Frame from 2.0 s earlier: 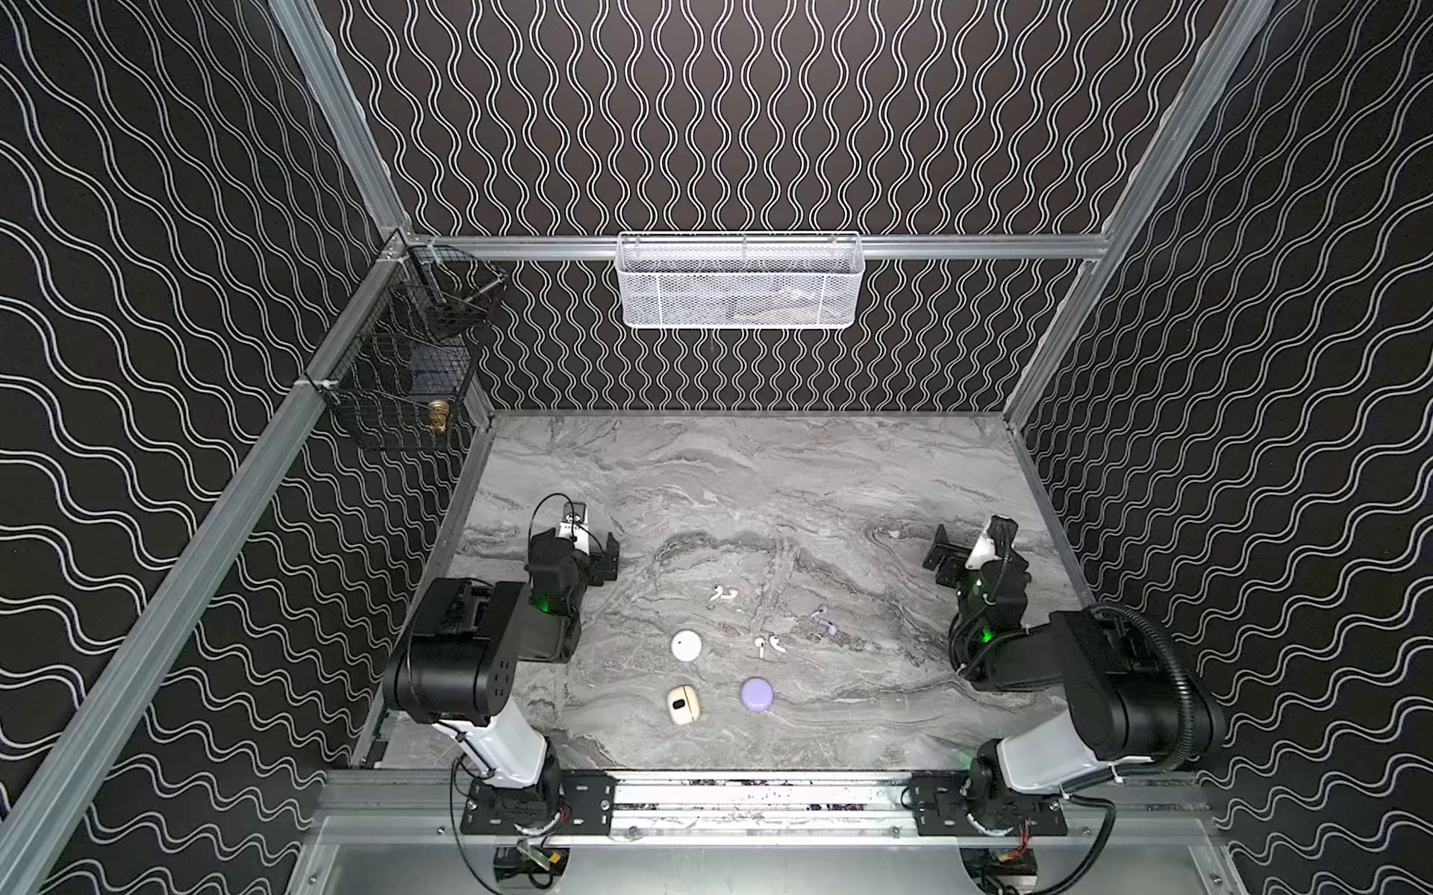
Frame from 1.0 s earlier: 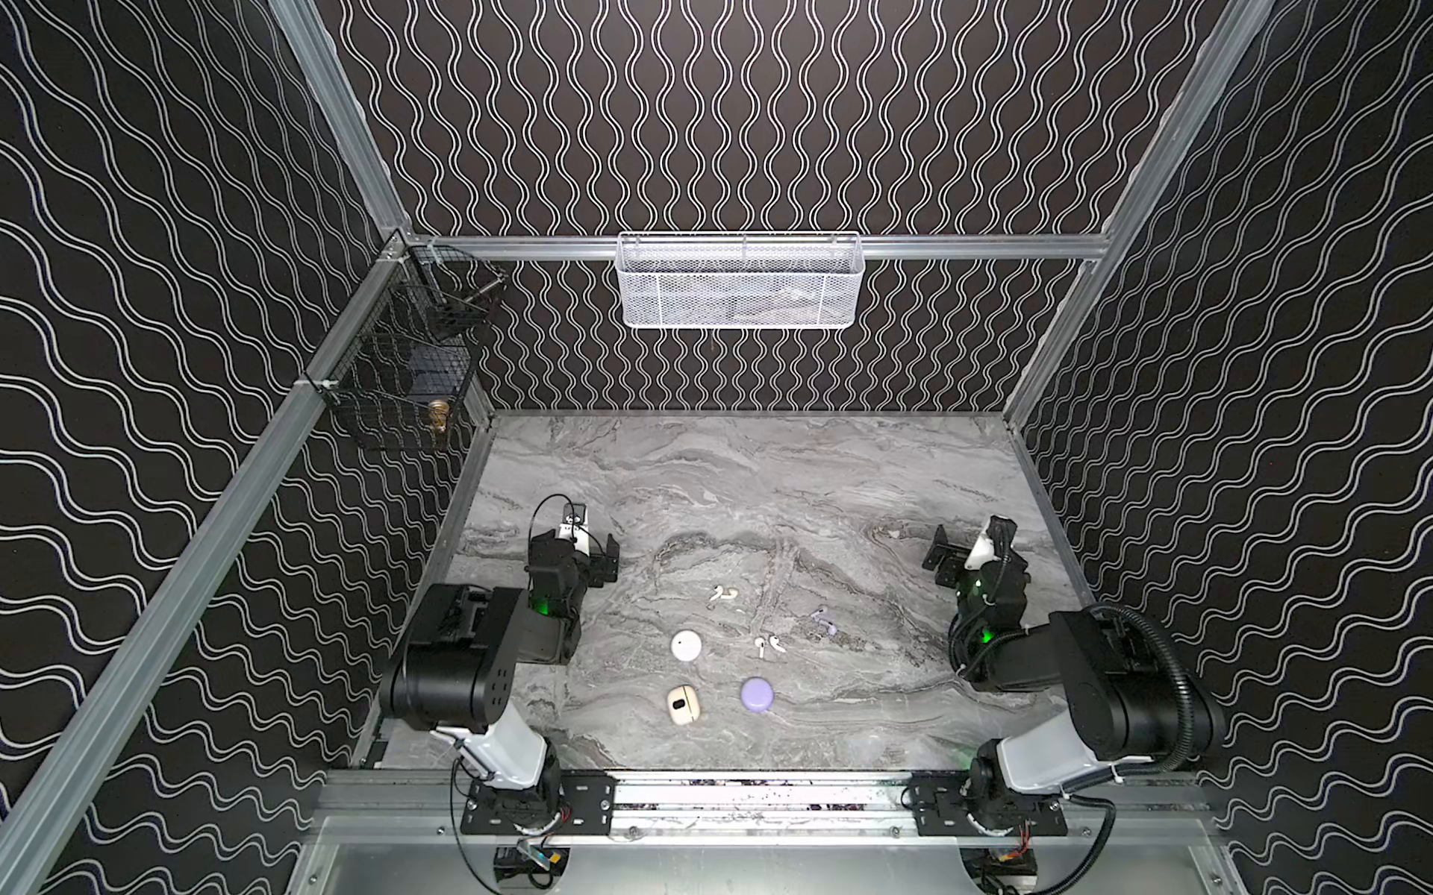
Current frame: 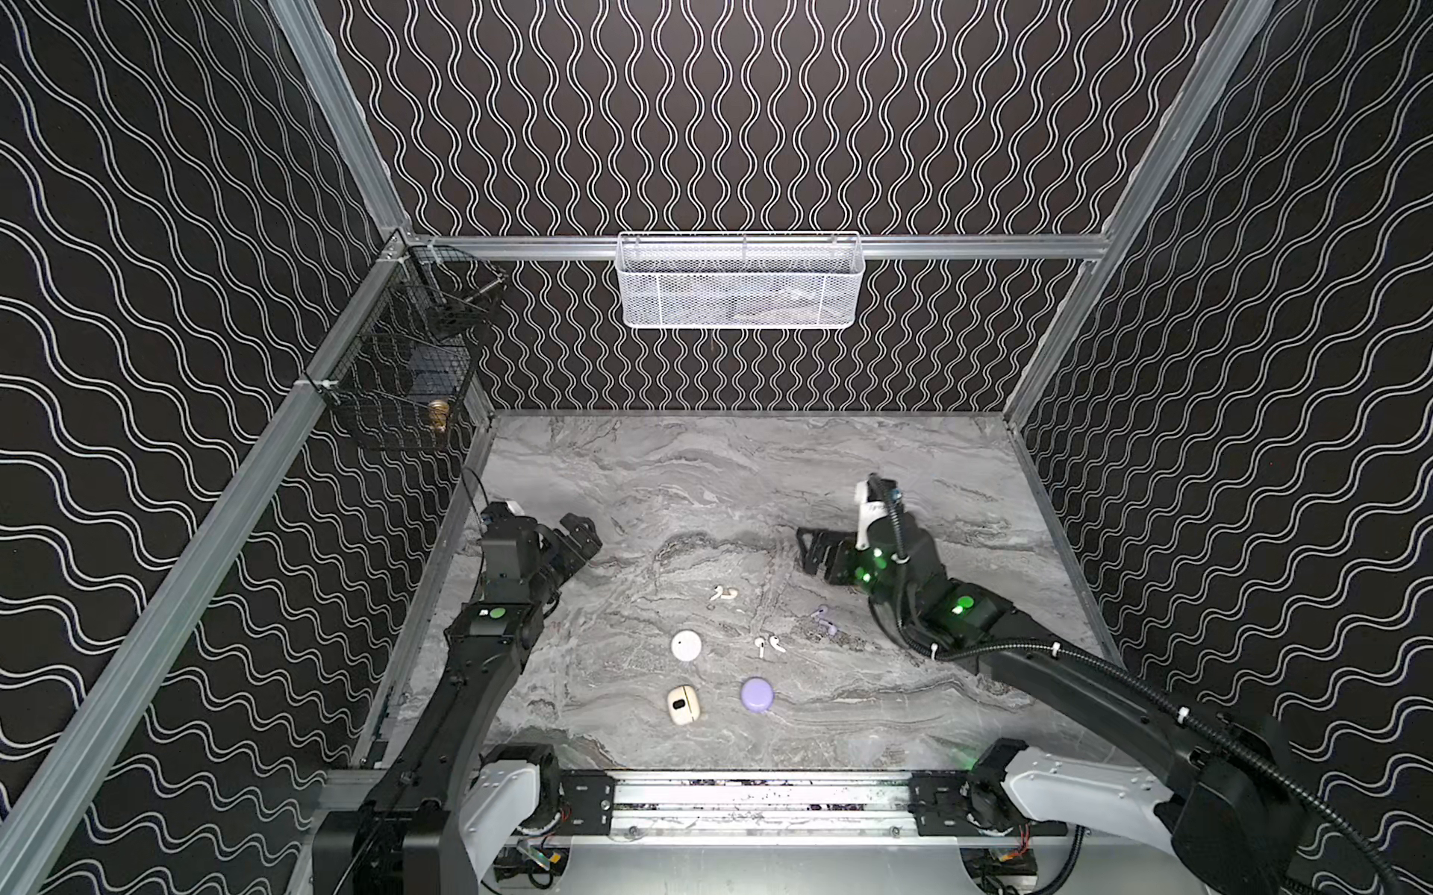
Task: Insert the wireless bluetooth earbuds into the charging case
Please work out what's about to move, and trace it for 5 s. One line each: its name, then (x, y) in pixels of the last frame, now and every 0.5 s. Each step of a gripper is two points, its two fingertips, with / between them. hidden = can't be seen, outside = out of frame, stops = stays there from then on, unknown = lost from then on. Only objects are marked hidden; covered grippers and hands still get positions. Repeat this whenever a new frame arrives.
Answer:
white round charging case: (685, 644) (685, 644) hidden hidden hidden hidden hidden (718, 563) (714, 550) (703, 546) (701, 546)
left gripper: (598, 539)/(575, 521) (606, 552)/(584, 534) (605, 548)/(582, 530) (605, 548)/(582, 530) (605, 548)/(582, 530) (602, 537)/(582, 517) (613, 515)/(600, 501) (648, 524)/(632, 516) (683, 552)/(665, 538) (701, 557)/(686, 541) (705, 558)/(689, 541)
right gripper: (804, 566)/(799, 533) (724, 657)/(713, 623) (678, 680)/(665, 651) (678, 669)/(669, 640) (681, 660)/(678, 633) (687, 660)/(674, 633) (701, 613)/(701, 588) (711, 575)/(729, 549) (705, 563)/(723, 534) (696, 562)/(712, 530) (694, 562)/(710, 530)

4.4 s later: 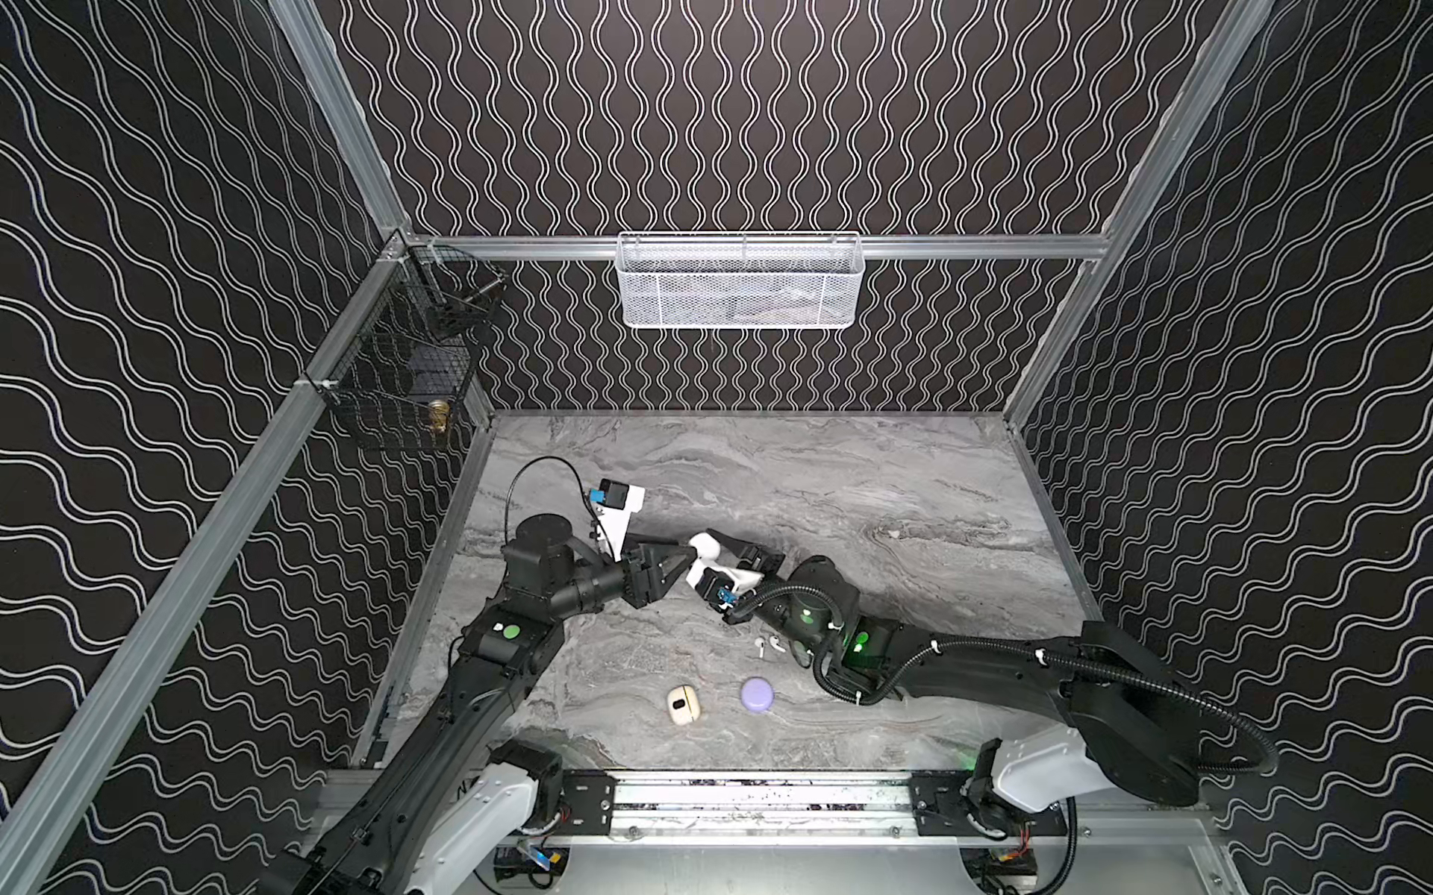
white round charging case: (703, 546) (701, 546) (700, 546) (699, 546) (706, 548) (700, 552) (704, 572) (711, 586) (714, 589) (714, 588) (701, 526)
left gripper: (701, 557)/(685, 541) (704, 558)/(688, 541) (707, 559)/(691, 540) (710, 559)/(694, 541) (712, 559)/(698, 545) (707, 565)/(693, 550) (709, 586)/(695, 570) (716, 598)/(702, 582) (717, 603)/(704, 586) (716, 606)/(705, 588) (708, 541)/(692, 530)
right gripper: (696, 562)/(712, 530) (695, 562)/(711, 530) (693, 562)/(709, 530) (690, 564)/(705, 528) (695, 571)/(717, 530) (729, 592)/(764, 541) (735, 605)/(757, 556) (727, 600)/(743, 555) (725, 585)/(743, 543) (730, 571)/(748, 528) (790, 508)/(824, 483)

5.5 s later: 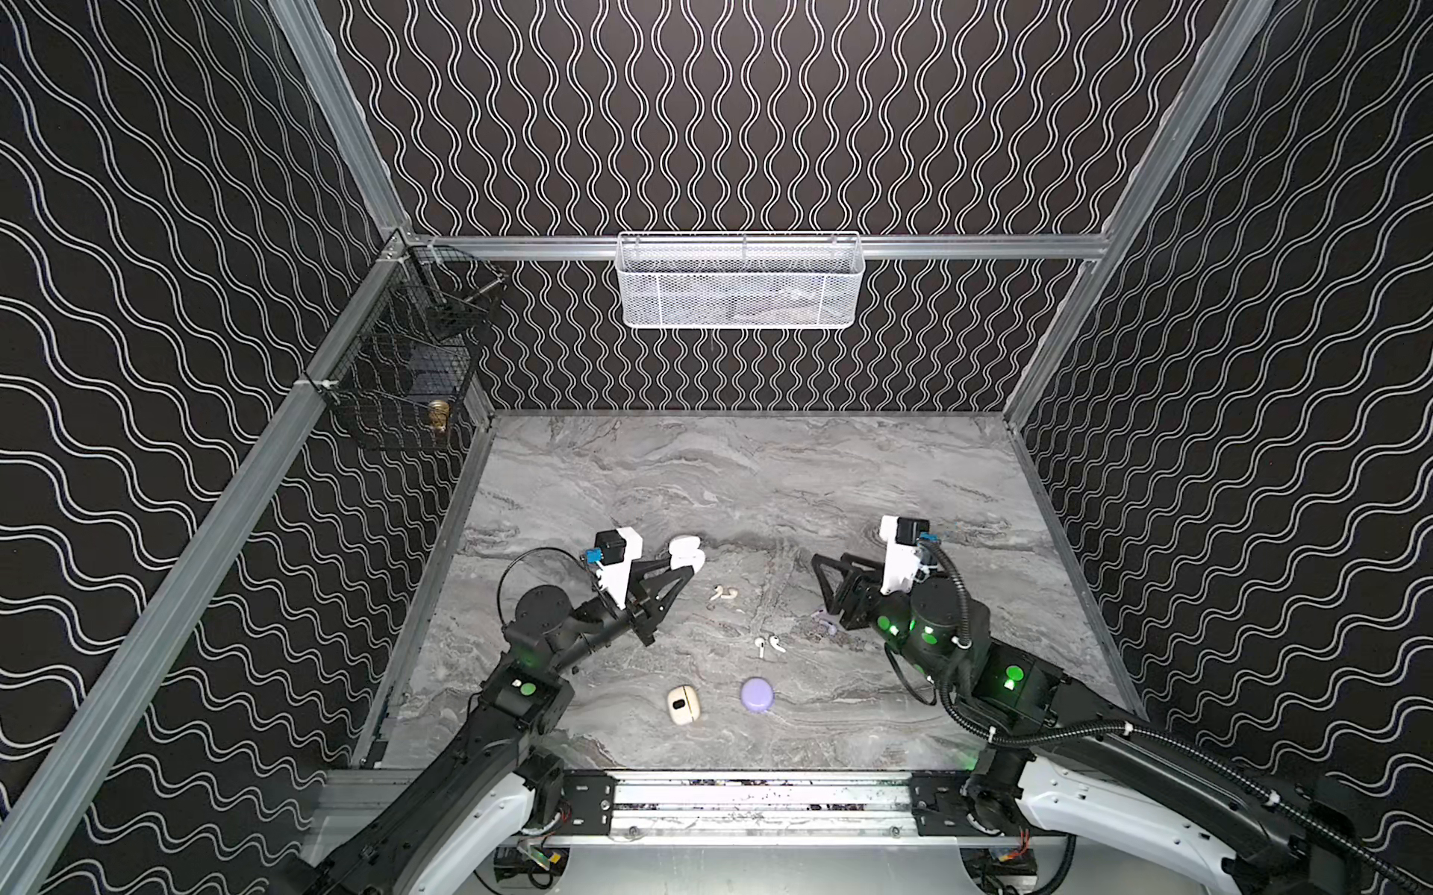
right gripper: (815, 559)/(844, 557) (799, 631)/(806, 611) (785, 661)/(781, 635) (776, 662)/(771, 635) (773, 662)/(768, 635) (771, 659)/(767, 635) stops

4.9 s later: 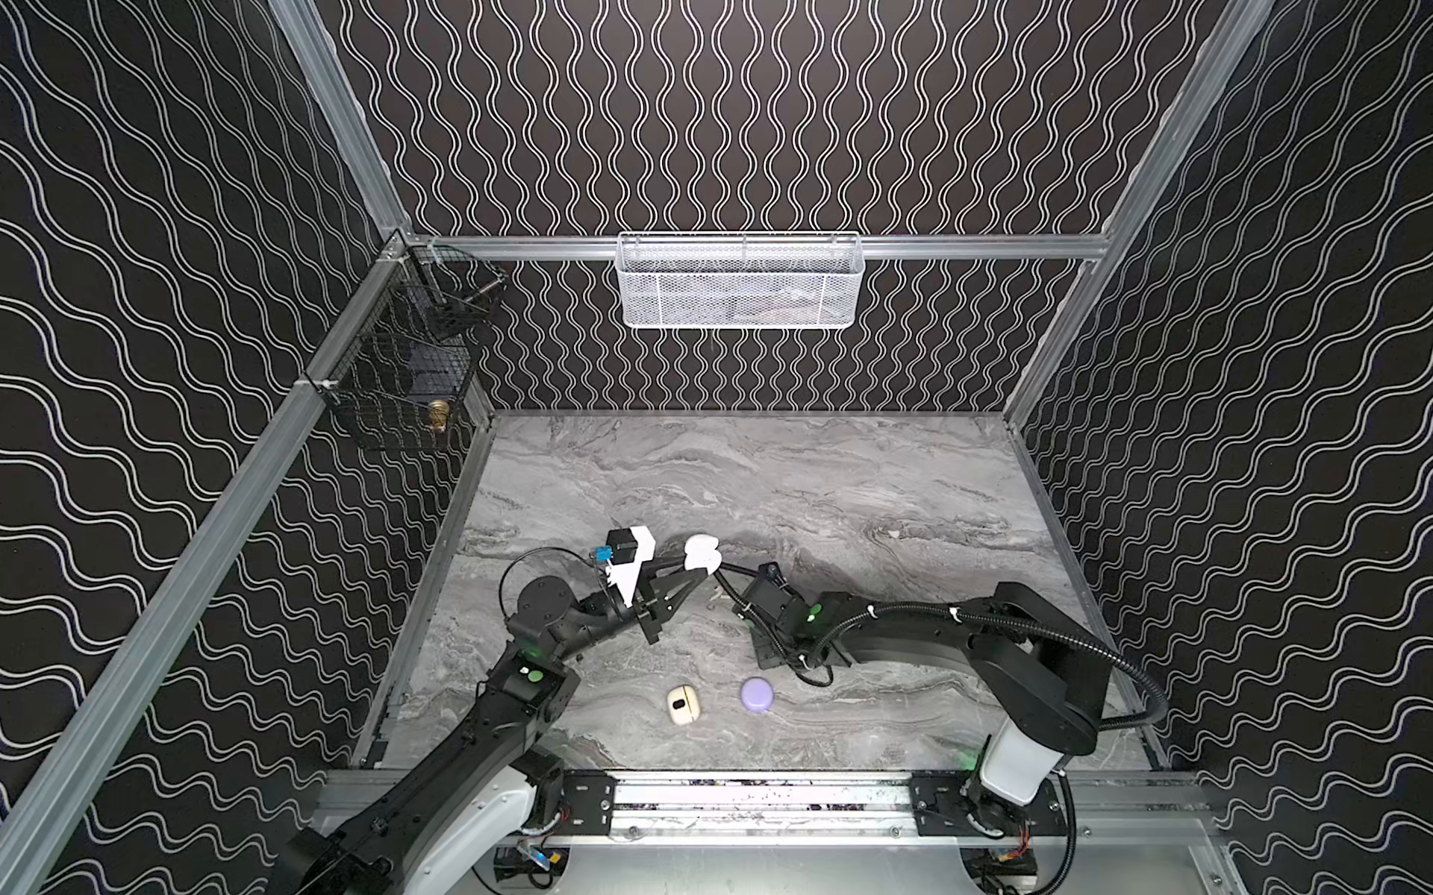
white round charging case: (703, 553) (697, 570) (696, 580) stops
white earbud: hidden hidden hidden (769, 594) (742, 583) (719, 577) (704, 580) stops
left gripper: (708, 571)/(694, 557) (702, 588)/(687, 575) (700, 597)/(685, 584) stops
right gripper: (770, 649)/(770, 640) (772, 644)/(772, 636) (773, 621)/(773, 612) (764, 588)/(766, 579) (741, 578)/(745, 569) (719, 574)/(724, 565) (704, 578)/(709, 569) (705, 583)/(709, 574) (707, 588)/(714, 577) (714, 580)/(725, 568) (721, 571)/(737, 556)

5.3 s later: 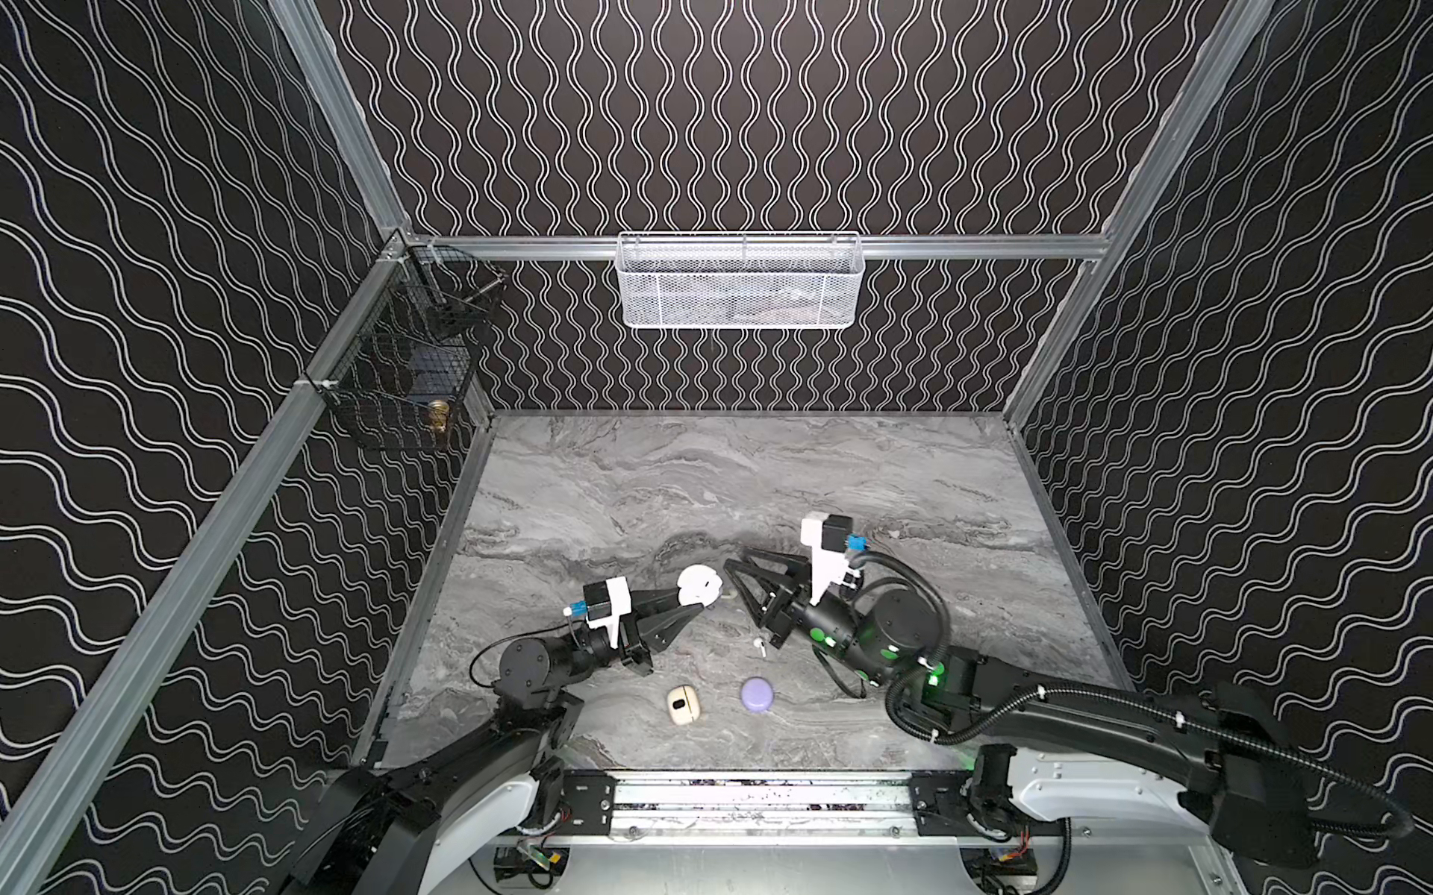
right gripper: (725, 566)/(743, 550) (707, 579)/(723, 565) (703, 582)/(719, 568) (703, 582)/(719, 568) (703, 582)/(719, 568) (703, 580)/(734, 557) (714, 576)/(736, 562) (706, 577)/(723, 568) stops

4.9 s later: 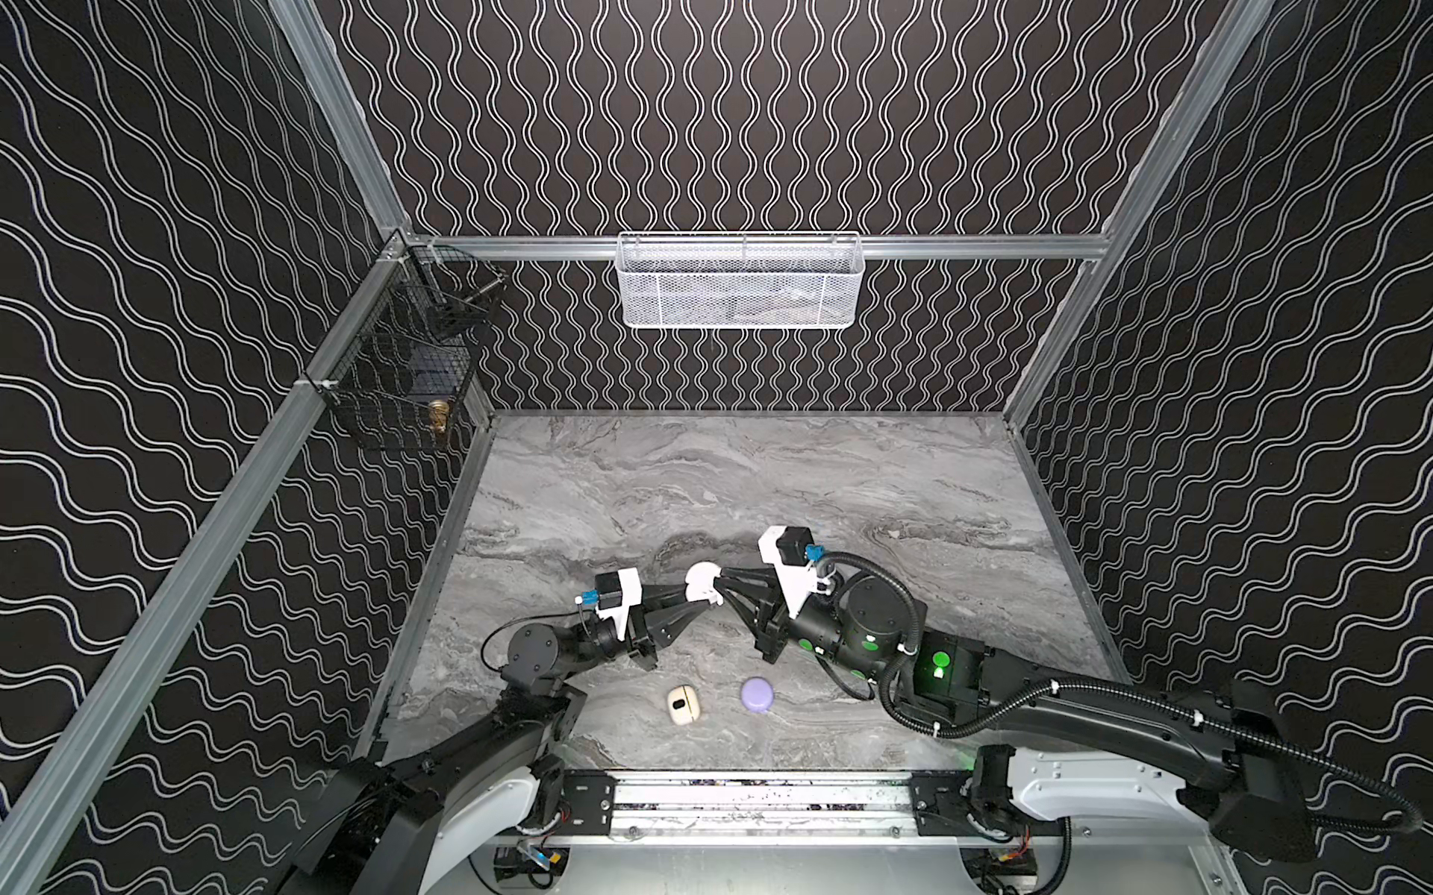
right gripper: (714, 582)/(723, 571) (710, 584)/(716, 571) (711, 584)/(718, 571) (713, 584)/(720, 572) (713, 585)/(720, 574) (707, 588)/(713, 577) (705, 597)/(714, 586) (707, 609)/(718, 592) (715, 629)/(735, 587) (709, 615)/(729, 584) (689, 594)/(712, 574)

